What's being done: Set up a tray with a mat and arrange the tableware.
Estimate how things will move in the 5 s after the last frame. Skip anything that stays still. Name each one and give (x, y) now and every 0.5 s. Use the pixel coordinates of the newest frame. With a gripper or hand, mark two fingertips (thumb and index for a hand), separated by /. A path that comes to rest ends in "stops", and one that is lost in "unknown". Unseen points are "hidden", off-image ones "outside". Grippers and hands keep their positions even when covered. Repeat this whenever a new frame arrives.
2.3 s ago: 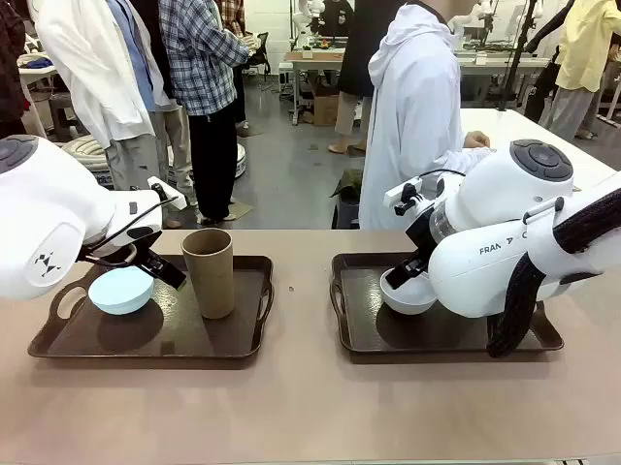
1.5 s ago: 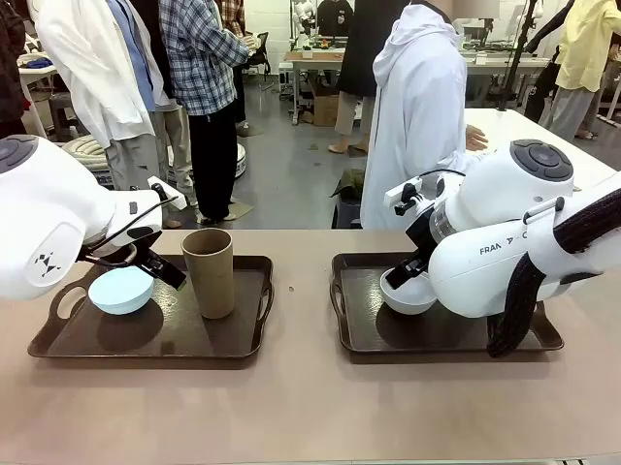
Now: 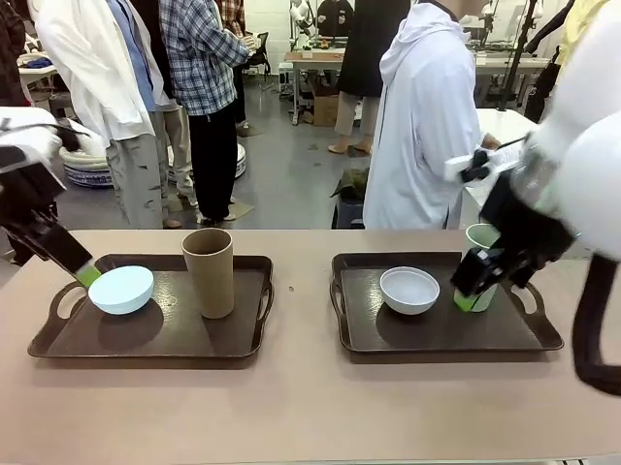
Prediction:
teal cloth mat: hidden hidden hidden (469, 153) (403, 156) (338, 158) (274, 163) (226, 173) (212, 192) (194, 202) (174, 207)
hand on the left: outside outside outside (468, 147)/(472, 156) (399, 143)/(400, 152) (331, 139)/(328, 147) (268, 136)/(261, 144) (229, 142)/(216, 151) (197, 166)/(187, 171) (172, 178)/(163, 182) (150, 182)/(141, 186)
hand on the right: (492, 146)/(501, 145) (486, 142)/(496, 142) (480, 137)/(491, 139) (464, 135)/(476, 138) (408, 142)/(418, 147) (352, 149)/(360, 155) (295, 157)/(301, 164) (245, 168)/(251, 177) (240, 185)/(249, 193) (231, 194)/(239, 202) (219, 197)/(224, 207)
robot's left gripper: (94, 280)/(59, 256) (60, 234)/(41, 238) outside outside outside outside stops
robot's right gripper: (516, 285)/(464, 304) (605, 246)/(564, 235) outside outside stops

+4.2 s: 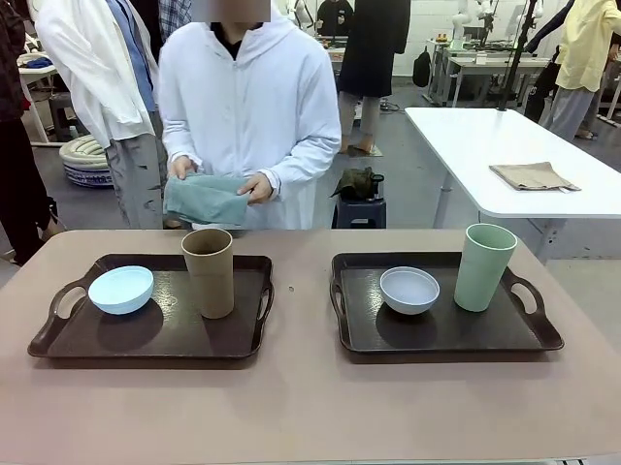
teal cloth mat: (206, 200) (186, 204) (166, 209) (173, 205) (179, 199) (184, 192) (190, 183) (196, 175) (199, 173) (198, 181) (197, 190)
hand on the left: (184, 175)/(176, 179) (163, 180)/(154, 184) (142, 184)/(133, 188) (147, 180)/(138, 183) (154, 169)/(144, 173) (160, 158)/(150, 163) (172, 157)/(163, 162) (185, 156)/(175, 161) (191, 153)/(184, 160) (190, 147)/(186, 159) (188, 141)/(189, 157)
hand on the right: (238, 192)/(248, 200) (226, 195)/(233, 204) (214, 199)/(217, 209) (220, 194)/(223, 205) (222, 193)/(226, 205) (224, 192)/(229, 204) (219, 175)/(219, 187) (214, 158)/(210, 170) (210, 147)/(202, 160) (206, 145)/(199, 159) (202, 142)/(195, 158)
robot's left gripper: outside outside outside outside outside outside outside outside (5, 226)/outside (23, 231)/outside (21, 230)/outside
robot's right gripper: outside outside outside outside outside outside outside (469, 185)/(460, 218) (359, 263)/(347, 304) (354, 267)/(338, 305) (353, 249)/(341, 289)

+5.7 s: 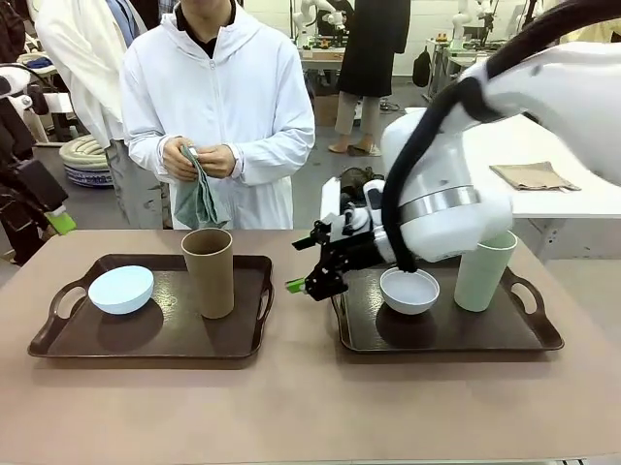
teal cloth mat: (199, 194) (200, 196) (188, 191) (186, 184) (169, 174) (174, 170) (189, 181) (198, 191) stops
hand on the left: (189, 147)/(195, 167) (186, 150)/(192, 169) (150, 146)/(149, 158) (115, 128)/(108, 139) (112, 90)/(112, 99) (140, 86)/(146, 96) (176, 107)/(180, 118) (194, 123)/(197, 136) (193, 130)/(198, 143) (188, 136)/(194, 146) (166, 137)/(169, 147)
hand on the right: (198, 150)/(197, 158) (200, 152)/(196, 160) (232, 155)/(231, 164) (263, 159)/(269, 169) (235, 175)/(240, 185) (207, 146)/(210, 155) (196, 117)/(199, 129) (199, 117)/(201, 130) (199, 129)/(201, 137) (202, 133)/(204, 142) (233, 141)/(232, 150)
robot's left gripper: (69, 231)/(30, 226) (88, 246)/(48, 236) (90, 247)/(49, 238) (92, 246)/(51, 237) (100, 254)/(56, 245) (101, 269)/(58, 259) (113, 276)/(70, 269) (127, 281)/(85, 279) (121, 289)/(87, 288) (119, 289)/(97, 289) (112, 289)/(105, 289)
robot's right gripper: (296, 249)/(289, 287) (265, 251)/(256, 287) (248, 242)/(238, 276) (247, 242)/(236, 276) (243, 256)/(232, 285) (234, 261)/(223, 287) (219, 273)/(208, 298) (214, 270)/(203, 296) (212, 271)/(203, 291) (206, 277)/(203, 285) (204, 280)/(203, 282)

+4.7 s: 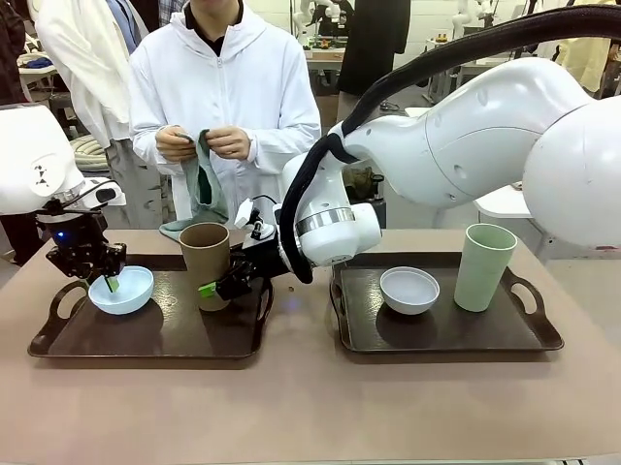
light blue bowl: (121, 290) (128, 286) (116, 259) (69, 201) (53, 178) stops
brown cup: (208, 265) (208, 265) (196, 221) (178, 188) (172, 177) stops
teal cloth mat: (199, 194) (201, 191) (194, 189) (201, 167) (192, 177) (164, 217) (150, 271) (150, 315) (150, 325) stops
hand on the left: (187, 137)/(193, 145) (151, 138)/(152, 148) (134, 132)/(136, 143) (105, 95)/(114, 109) (62, 113)/(62, 125) (34, 179)/(27, 192) (18, 256)/(12, 273) (33, 290)/(19, 307) (95, 257)/(78, 269) (104, 251)/(90, 258) (161, 206)/(162, 219)
hand on the right: (207, 134)/(209, 142) (250, 146)/(248, 155) (272, 146)/(269, 156) (312, 82)/(305, 92) outside (277, 224)/(271, 238) (270, 268)/(270, 283) (263, 296)/(271, 313) (261, 257)/(276, 269) (271, 249)/(278, 257) (258, 204)/(258, 213)
robot's left gripper: (110, 290)/(106, 290) (109, 287)/(107, 287) (94, 256)/(92, 256) (38, 177)/(35, 177) (28, 175)/(25, 175) stops
robot's right gripper: (209, 272)/(202, 289) (205, 280)/(204, 281) (202, 221)/(190, 245) (185, 182)/(165, 207) (190, 186)/(169, 211) stops

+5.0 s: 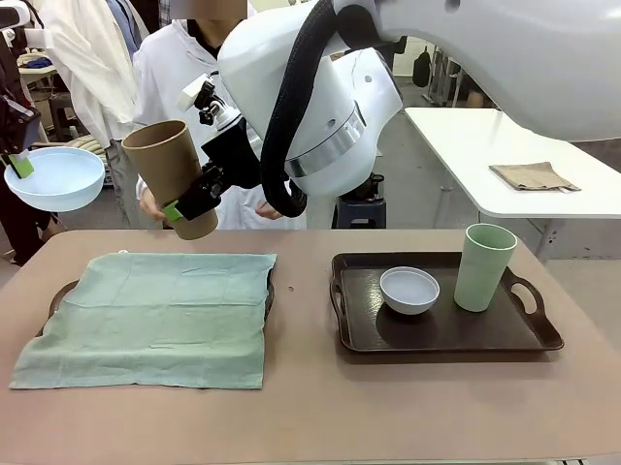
light blue bowl: (54, 178) (63, 201) (72, 224) (80, 240) (88, 254) (96, 265) (105, 271) (113, 279) (119, 294) (122, 299) (118, 299)
brown cup: (173, 178) (187, 178) (201, 177) (215, 203) (229, 236) (233, 259) (221, 266) (212, 271) stops
hand on the left: (161, 206)/(162, 219) outside outside outside outside outside outside outside (428, 217)/(422, 230) outside outside
robot's left gripper: (29, 175)/(26, 174) (29, 175)/(26, 174) (42, 211)/(39, 211) (63, 249)/(61, 249) (72, 266)/(70, 266) (70, 263)/(68, 263) (84, 265)/(82, 265) (92, 279)/(91, 279) (100, 294)/(99, 294) (115, 291)/(85, 292) (109, 286)/(79, 287)
robot's right gripper: (190, 188)/(170, 213) (190, 188)/(170, 213) (205, 184)/(185, 208) (244, 232)/(227, 253) (242, 262)/(226, 283) (243, 260)/(226, 280) (220, 257)/(204, 278) (216, 275)/(201, 295) (217, 273)/(202, 294) (217, 275)/(202, 298) (236, 286)/(218, 313)

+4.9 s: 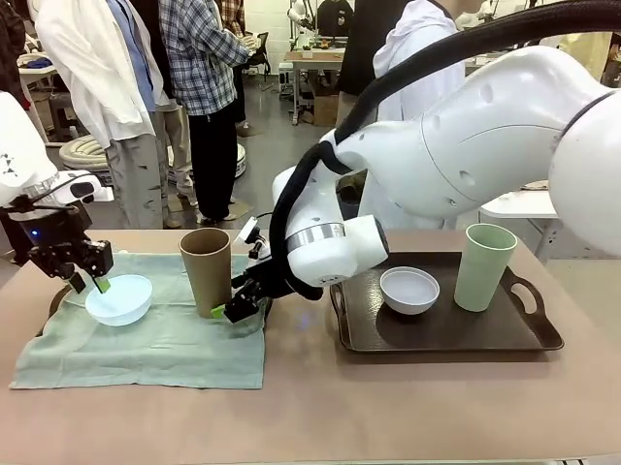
beige cloth mat: (533, 177) hidden hidden (526, 169) (499, 158) (488, 169) (481, 173) (437, 179) (403, 186) (396, 192) (406, 198)
hand on the left: outside outside outside (541, 166)/(546, 177) (511, 162)/(513, 175) (488, 168)/(489, 179) (478, 162)/(478, 173) outside (385, 170)/(378, 184) (368, 174)/(359, 187) (376, 177)/(366, 189)
hand on the right: outside outside outside outside (493, 137)/(507, 135) (482, 150)/(496, 151) (483, 155)/(498, 156) outside (420, 167)/(426, 172) (422, 173)/(432, 179) (440, 177)/(450, 188)
robot's left gripper: (110, 290)/(84, 290) (99, 270)/(60, 270) (66, 248)/(18, 238) (75, 211)/(25, 197) (83, 207)/(32, 195) (83, 208)/(32, 195) (83, 208)/(32, 195) (87, 217)/(39, 210) (91, 217)/(54, 226) (32, 201)/(7, 226) (15, 226)/outside
robot's right gripper: (231, 285)/(214, 312) (263, 281)/(243, 309) (338, 273)/(310, 296) (343, 214)/(295, 227) (335, 225)/(284, 235) (335, 220)/(284, 230) (335, 220)/(284, 230) (383, 240)/(333, 249) (513, 231)/(463, 225) outside outside

